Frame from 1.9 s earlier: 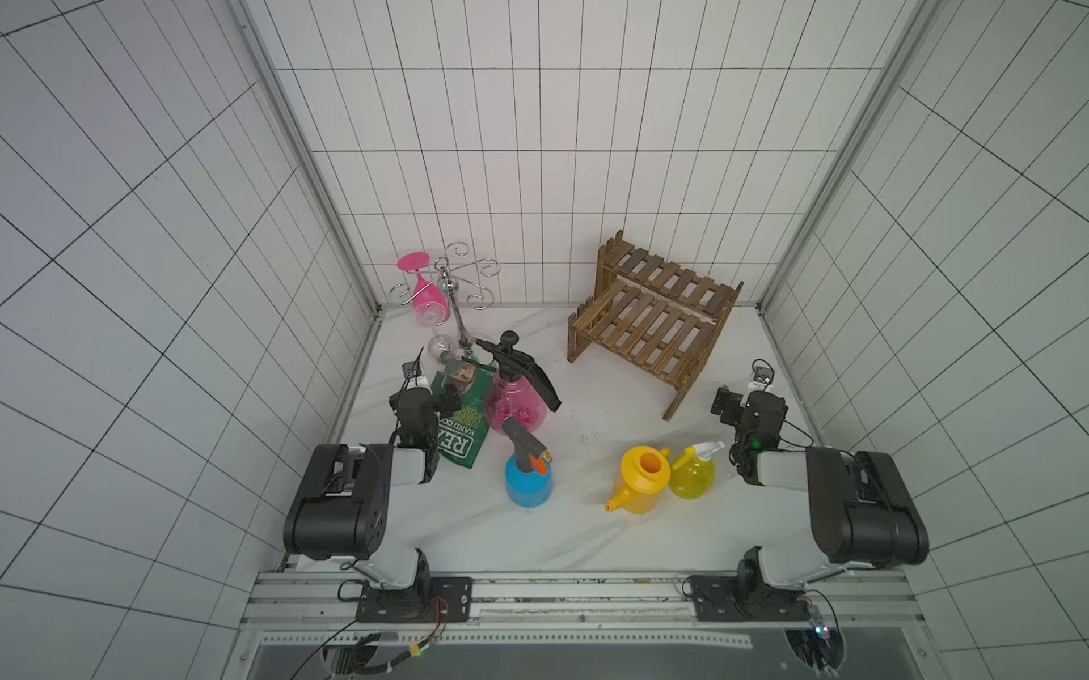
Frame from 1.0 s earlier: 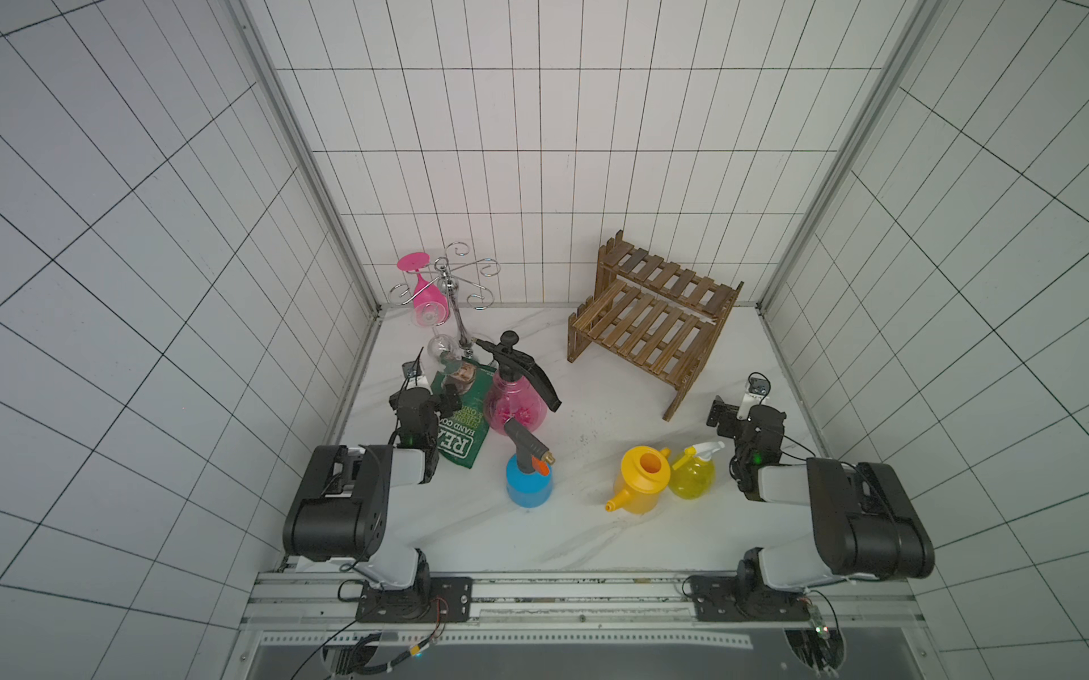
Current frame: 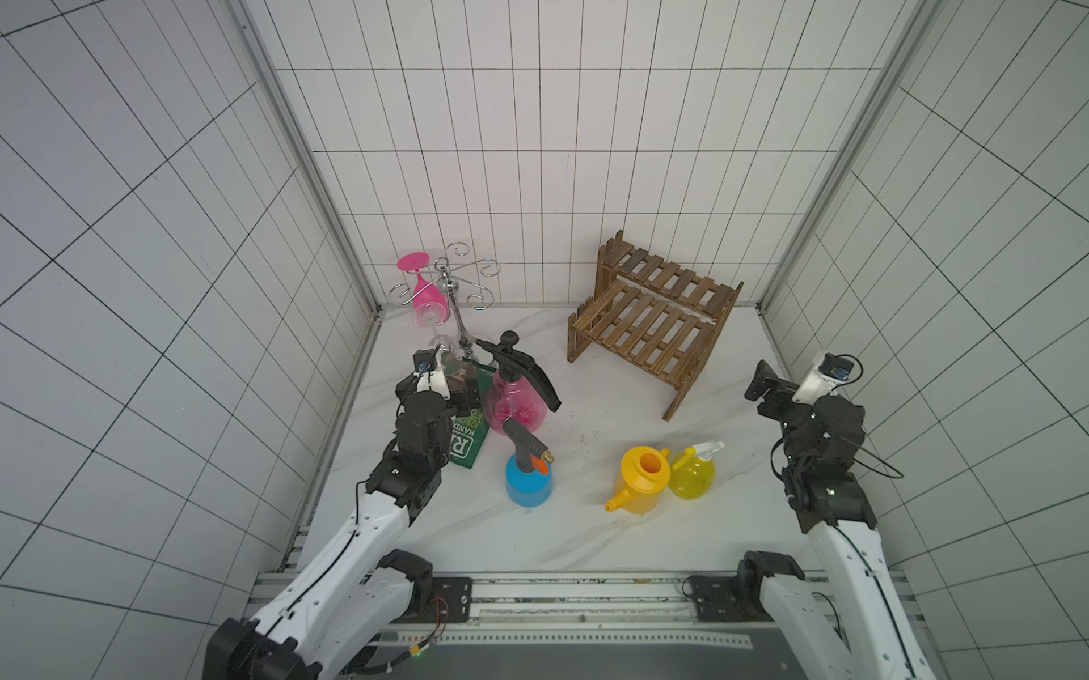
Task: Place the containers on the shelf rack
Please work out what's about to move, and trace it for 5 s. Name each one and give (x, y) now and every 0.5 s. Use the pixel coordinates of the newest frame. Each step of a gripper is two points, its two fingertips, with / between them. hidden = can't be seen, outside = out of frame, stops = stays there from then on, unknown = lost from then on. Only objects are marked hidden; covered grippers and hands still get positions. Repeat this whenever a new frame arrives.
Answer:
blue spray bottle: (529, 467) (529, 467) (529, 467) (529, 467) (529, 467) (529, 467) (529, 467) (535, 466) (563, 452) (572, 458) (570, 473)
robot's left gripper: (420, 371)/(469, 366) (414, 384)/(456, 370) (444, 395)/(479, 388) (461, 398)/(492, 390) (445, 402)/(474, 395) (444, 404)/(473, 396) (444, 404)/(473, 396) (445, 404)/(474, 396) (490, 398)/(512, 408) (558, 437)/(575, 456) (575, 449)/(587, 467)
robot's right gripper: (760, 362)/(810, 379) (717, 372)/(753, 372) (688, 382)/(708, 372) (622, 415)/(638, 390) (554, 471)/(578, 432) (529, 466)/(560, 430) (521, 456)/(540, 434) (529, 454)/(537, 443) (601, 414)/(607, 405) (608, 421)/(609, 415) (604, 426)/(604, 420)

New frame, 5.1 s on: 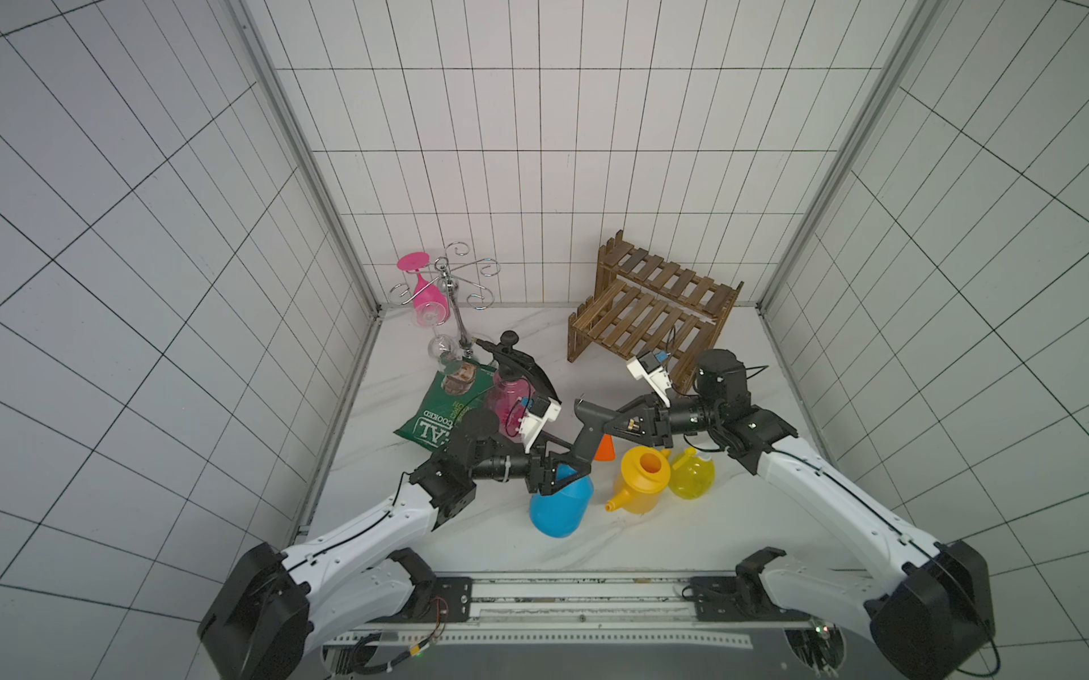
blue spray bottle: (570, 476) (575, 486) (572, 493) (565, 484) (565, 480) (563, 476) (574, 462) (611, 380) (634, 294) (655, 215) (647, 221)
robot's left gripper: (579, 451)/(589, 470) (591, 460)/(598, 475) (586, 464)/(592, 479) (573, 453)/(580, 468) (570, 450)/(577, 464) (568, 446)/(576, 460) (527, 424)/(550, 455) (475, 423)/(505, 439) (487, 423)/(519, 438) stops
robot's right gripper: (604, 427)/(604, 421) (605, 430)/(604, 424) (599, 441)/(596, 422) (584, 454)/(582, 432) (580, 445)/(579, 428) (575, 441)/(574, 437) (585, 439)/(585, 434) (635, 354)/(638, 351) (661, 236)/(667, 234) (672, 189)/(678, 188) (658, 198)/(664, 197)

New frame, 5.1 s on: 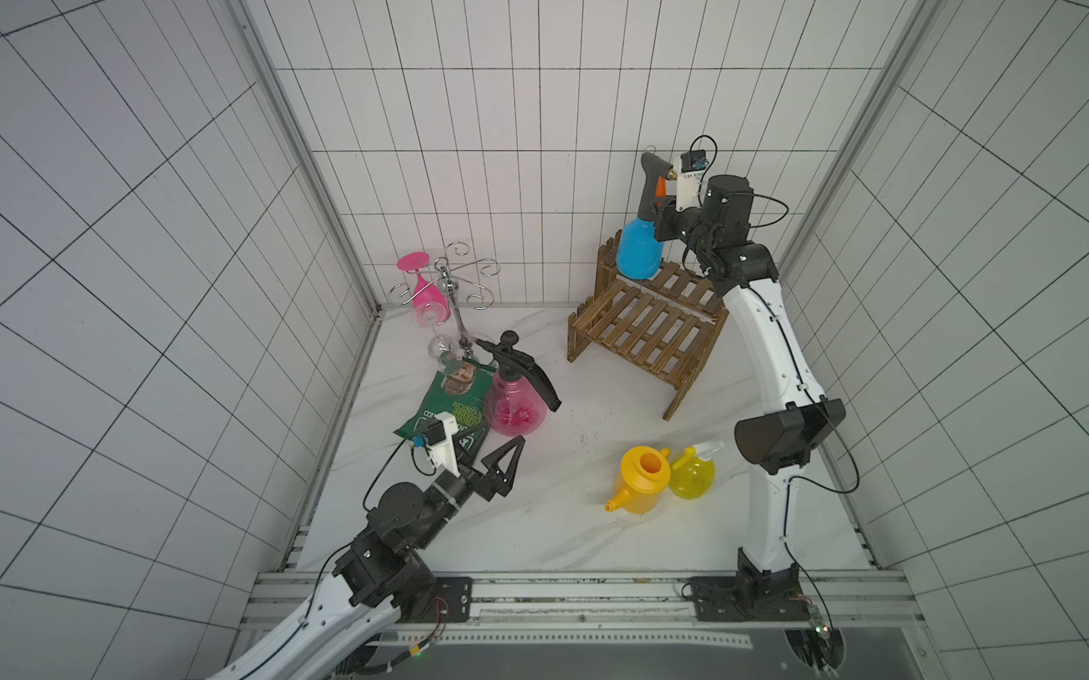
pink pump sprayer: (517, 389) (517, 389) (517, 389) (517, 389) (517, 389) (517, 389) (517, 389) (518, 388) (519, 382) (531, 385) (592, 370)
robot's left gripper: (490, 424)/(522, 438) (490, 424)/(522, 438) (490, 424)/(522, 438) (489, 423)/(521, 438) (488, 423)/(520, 438) (496, 433)/(527, 440) (476, 444)/(508, 441) (475, 443)/(507, 441) (474, 443)/(505, 441) (475, 445)/(505, 444) (503, 442)/(527, 453)
robot's right gripper: (657, 198)/(663, 197) (651, 198)/(657, 197) (640, 203)/(659, 199) (636, 217)/(679, 207) (664, 246)/(711, 234) (617, 368)/(639, 341) (554, 391)/(575, 366) (526, 384)/(543, 366) (526, 381)/(533, 373) (539, 383)/(546, 374) (616, 377)/(625, 367)

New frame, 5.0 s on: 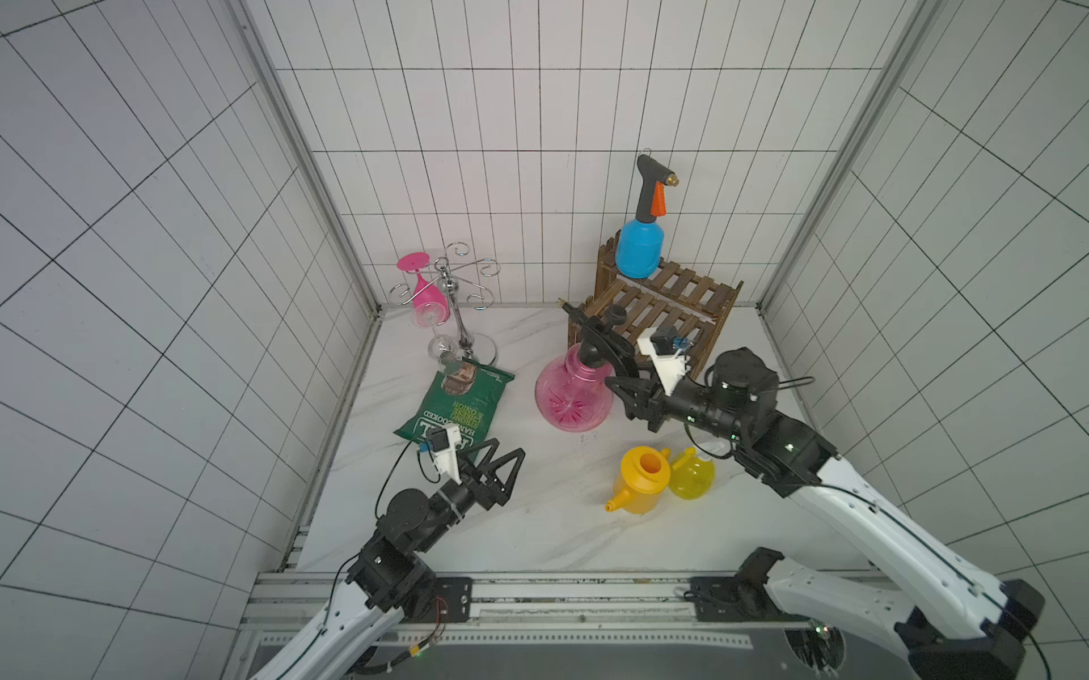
pink pump sprayer: (585, 372) (689, 340) (709, 282) (714, 241) (713, 236) (709, 237) stops
robot's left gripper: (499, 441)/(523, 452) (553, 456)/(579, 469) (543, 448)/(568, 464) (539, 449)/(565, 464) (538, 448)/(564, 463) (537, 448)/(564, 463) (537, 448)/(564, 463) (537, 448)/(564, 463) (537, 447)/(564, 463) (539, 449)/(564, 467) (581, 482)/(603, 512)
robot's right gripper: (608, 378)/(617, 367) (707, 350)/(723, 344) (721, 283)/(739, 280) (731, 233)/(749, 231) (727, 223)/(743, 222) (721, 223)/(736, 223) (717, 223)/(732, 222) (713, 218)/(737, 216) (702, 224)/(753, 220) (735, 269)/(789, 261) (690, 415)/(718, 392)

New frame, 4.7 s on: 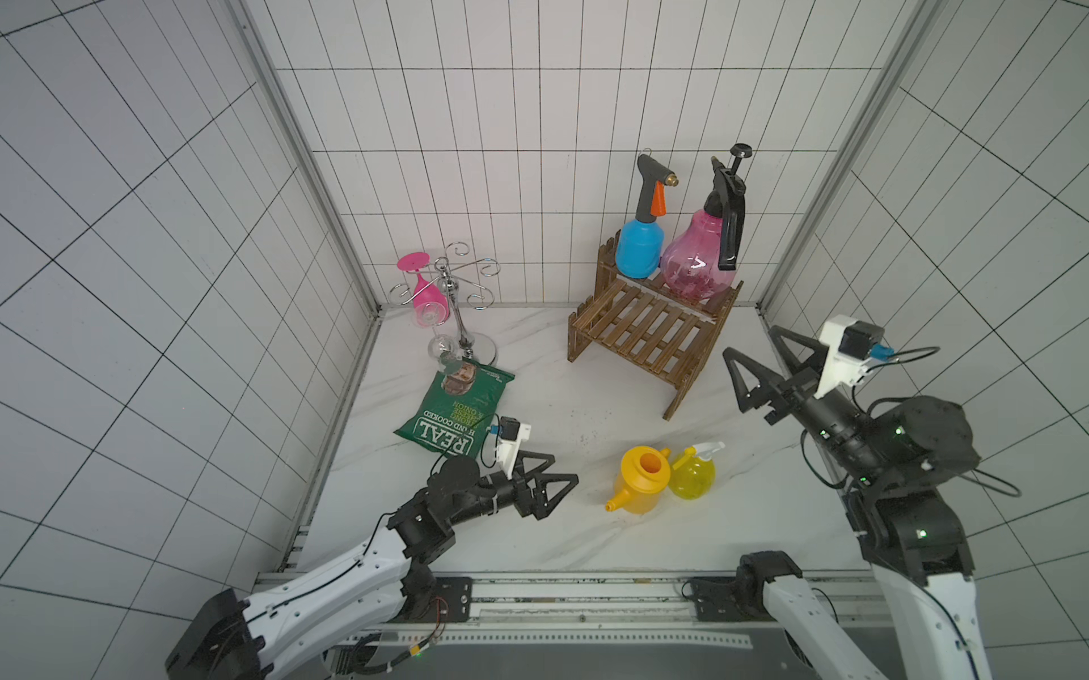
yellow watering can: (642, 479) (642, 479) (642, 479) (642, 479) (642, 479) (644, 478) (603, 462) (568, 455) (565, 466) (570, 473) (573, 477)
robot's left gripper: (555, 459)/(577, 480) (584, 483)/(610, 520) (589, 485)/(622, 527) (603, 487)/(630, 516) (610, 488)/(627, 505) (621, 491)/(631, 501) (581, 472)/(591, 481) (526, 458)/(534, 469) (542, 484)/(548, 497) stops
robot's right gripper: (725, 347)/(768, 328) (687, 441)/(714, 415) (695, 437)/(727, 419) (696, 435)/(727, 419) (695, 434)/(727, 419) (695, 434)/(726, 419) (690, 433)/(720, 417) (638, 444)/(647, 415) (615, 451)/(610, 414) (604, 461)/(598, 435) (599, 469)/(595, 454)

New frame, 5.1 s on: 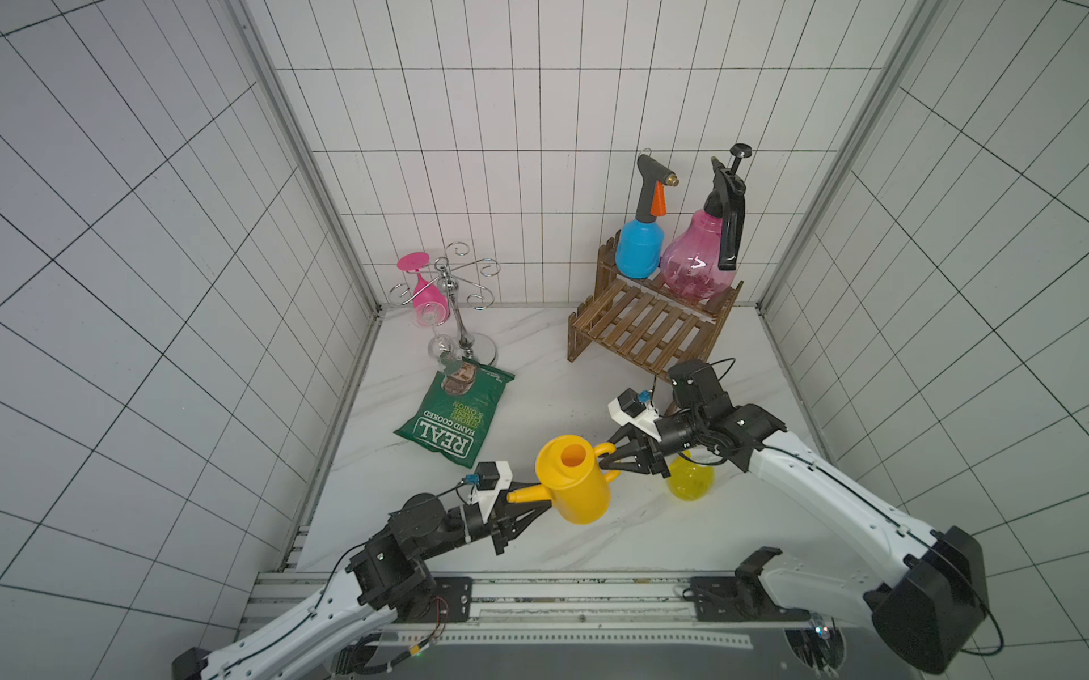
yellow watering can: (573, 478) (581, 465) (600, 392) (604, 324) (603, 307) stops
robot's left gripper: (544, 487)/(549, 500) (515, 455)/(541, 494) (499, 447)/(531, 472) (513, 456)/(547, 476) (513, 454)/(546, 475) (513, 454)/(546, 474) (513, 454)/(545, 474) (527, 457)/(554, 484) (560, 465)/(584, 499) (609, 458)/(638, 498) (635, 448)/(667, 486)
robot's right gripper: (599, 467)/(596, 457) (606, 460)/(605, 452) (627, 399)/(632, 394) (623, 329)/(630, 327) (617, 316)/(623, 314) (618, 312)/(630, 309) (612, 320)/(639, 313) (633, 339)/(663, 326) (685, 413)/(723, 396) (709, 414)/(750, 411) (717, 413)/(758, 415)

